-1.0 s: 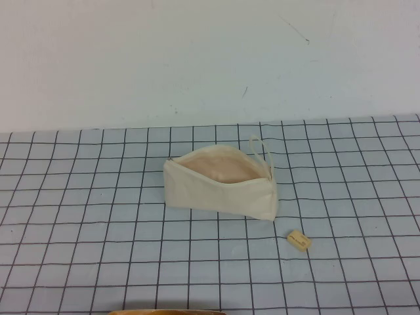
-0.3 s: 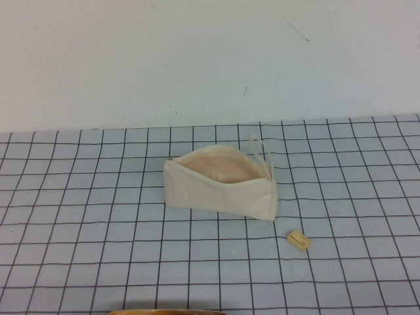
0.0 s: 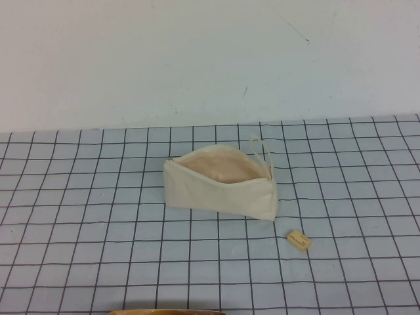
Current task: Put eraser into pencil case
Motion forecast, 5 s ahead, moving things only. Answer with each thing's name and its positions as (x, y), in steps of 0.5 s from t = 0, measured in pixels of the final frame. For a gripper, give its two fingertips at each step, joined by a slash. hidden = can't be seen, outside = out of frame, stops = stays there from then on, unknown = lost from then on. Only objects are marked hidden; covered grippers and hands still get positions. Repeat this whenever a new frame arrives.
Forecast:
small tan eraser: (299, 240) (299, 240) (299, 240) (299, 240) (299, 240) (300, 240) (302, 240) (312, 231) hidden (229, 176) hidden
robot's right gripper: outside outside outside outside (317, 243)/(318, 242) (291, 238)/(305, 223) (290, 240)/(301, 228) (300, 230)/(307, 222) (247, 148)/(256, 139) (212, 152)/(231, 135) (275, 125)/(275, 124)

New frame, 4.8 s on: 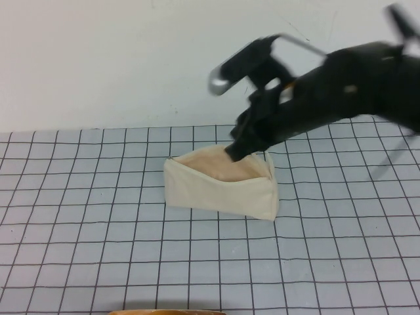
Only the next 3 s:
robot's right gripper: (237, 137)/(241, 133) (359, 156)/(359, 156) outside outside outside outside outside

